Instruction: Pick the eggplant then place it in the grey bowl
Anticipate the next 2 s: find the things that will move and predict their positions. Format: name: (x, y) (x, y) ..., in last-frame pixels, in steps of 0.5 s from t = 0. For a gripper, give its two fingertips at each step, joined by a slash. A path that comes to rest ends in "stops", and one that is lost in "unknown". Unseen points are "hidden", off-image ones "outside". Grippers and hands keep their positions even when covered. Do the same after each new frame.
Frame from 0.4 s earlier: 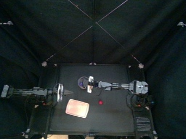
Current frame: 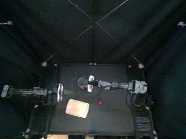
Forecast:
right gripper: (81, 88)/(81, 78) (90, 84)/(91, 76) (110, 94)/(111, 85) (115, 95)/(115, 87) (115, 95)/(115, 87)

